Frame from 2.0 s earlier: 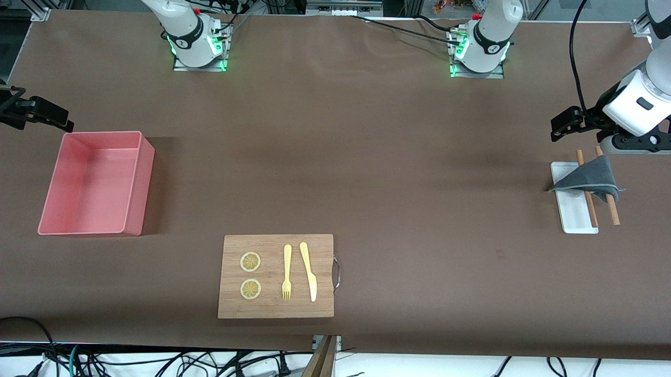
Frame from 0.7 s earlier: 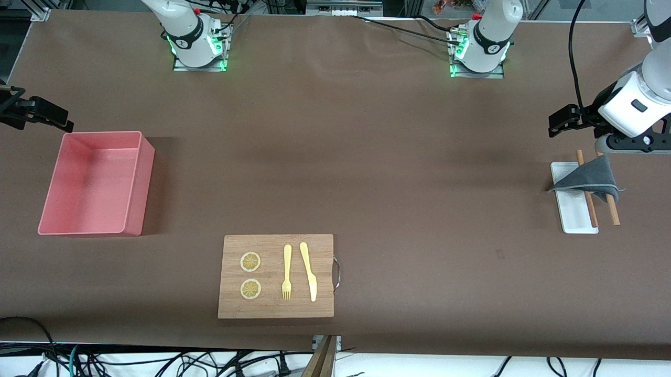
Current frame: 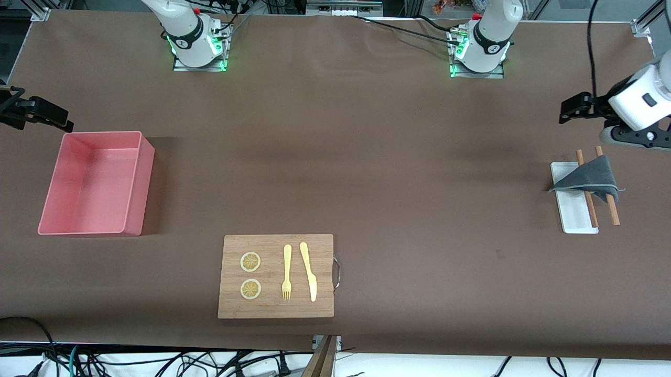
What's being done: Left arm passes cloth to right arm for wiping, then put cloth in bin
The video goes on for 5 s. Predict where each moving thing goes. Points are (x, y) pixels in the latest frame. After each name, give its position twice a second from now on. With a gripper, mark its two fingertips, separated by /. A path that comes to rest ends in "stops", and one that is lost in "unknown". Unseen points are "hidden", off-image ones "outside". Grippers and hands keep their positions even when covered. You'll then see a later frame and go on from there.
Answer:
grey cloth: (591, 178) (591, 178) (591, 178) (591, 178) (591, 178) (591, 178) (591, 178) (591, 178) (591, 178) (593, 178) (606, 177)
robot's left gripper: (562, 119)/(603, 125) (612, 120)/(644, 140) (630, 136)/(644, 163) (633, 160)/(645, 189) (635, 170)/(646, 198) (623, 179)/(631, 202) (621, 182)/(626, 196) (620, 183)/(624, 193) (618, 182)/(620, 189) (620, 183)/(620, 184) (659, 170)/(659, 170)

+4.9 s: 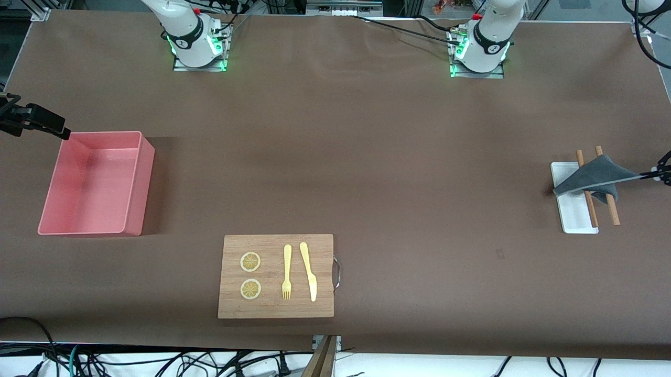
grey cloth: (598, 177) (629, 178) (576, 174) (522, 170) (462, 166) (380, 157) (311, 141) (278, 133) (274, 131) (271, 124) (273, 124)
robot's left gripper: (645, 176)/(645, 176) outside (631, 150)/(632, 151) (553, 136)/(553, 136) (478, 118)/(479, 119) (396, 104)/(396, 105) (306, 94)/(307, 95) (257, 75)/(258, 76) (253, 72)/(253, 72) (248, 66)/(249, 66) (248, 66)/(249, 66)
robot's right gripper: (22, 132)/(67, 136) (22, 132)/(67, 136) (28, 135)/(71, 138) (41, 143)/(82, 145) (71, 160)/(109, 161) (124, 180)/(157, 187) (186, 183)/(214, 197) (226, 176)/(249, 196) (240, 168)/(263, 189) (248, 161)/(270, 182) (252, 158)/(275, 179)

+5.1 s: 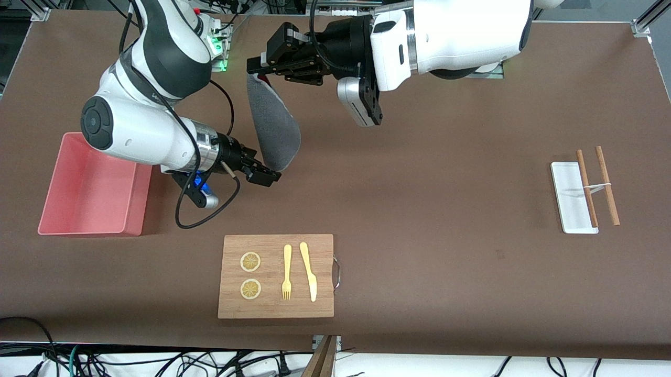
grey cloth: (274, 125) (275, 123) (276, 121) (277, 118) (260, 162) (261, 179) (266, 185) (238, 185) (207, 186) (211, 192) (242, 193)
robot's left gripper: (248, 66)/(249, 67) (248, 66)/(249, 67) (248, 66)/(249, 67) (248, 67)/(252, 70) (246, 60)/(270, 82) (287, 65)/(319, 95) (384, 98)/(427, 115) (488, 119)/(537, 119) (515, 132)/(563, 130) (539, 136)/(582, 134) (539, 124)/(583, 127)
robot's right gripper: (254, 156)/(277, 177) (263, 144)/(283, 160) (278, 143)/(279, 144) (277, 144)/(277, 145) (258, 155)/(259, 156) (245, 170)/(246, 170) (249, 167)/(249, 168) (202, 177)/(202, 177) (165, 188)/(165, 188) (192, 199)/(193, 199) (252, 201)/(252, 201)

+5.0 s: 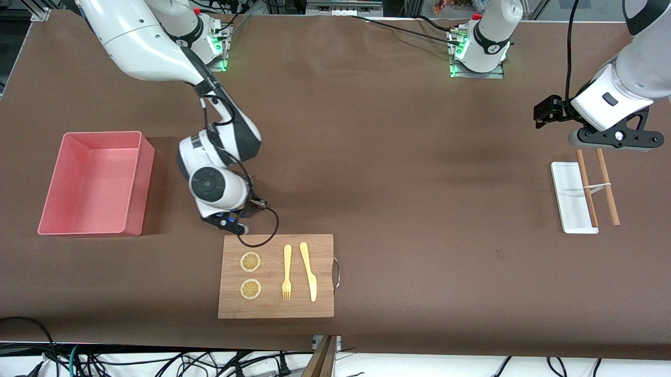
grey cloth: (242, 193) (288, 193) (295, 193) (269, 193) (244, 193) (210, 188) (170, 180) (149, 174) (128, 169) (107, 163) (110, 169)
robot's left gripper: (539, 124)/(582, 127) (538, 125)/(582, 129) (543, 126)/(587, 130) (539, 125)/(582, 129) (545, 131)/(589, 134) (552, 133)/(597, 136) stops
robot's right gripper: (253, 201)/(253, 201) (301, 199)/(301, 199) (310, 192)/(310, 192) (265, 179)/(266, 179) (210, 193)/(210, 193) (176, 191)/(176, 191) (145, 175)/(146, 175) (75, 158)/(75, 158) (60, 147)/(60, 147) (82, 158)/(82, 158) (93, 172)/(94, 172)

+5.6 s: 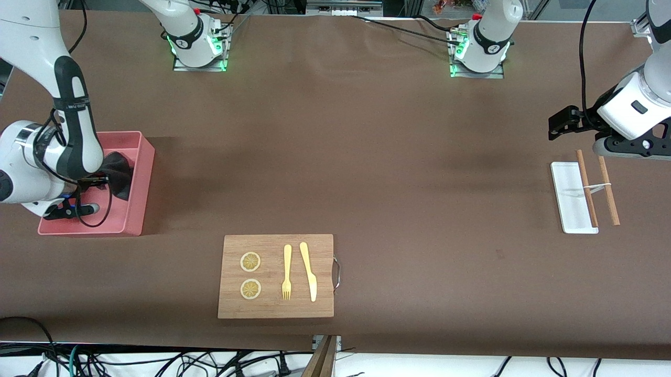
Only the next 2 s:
robot's right gripper: (97, 181)/(108, 180) (49, 168)/(83, 164) (52, 144)/(91, 145) (51, 125)/(94, 125) (43, 109)/(88, 110)

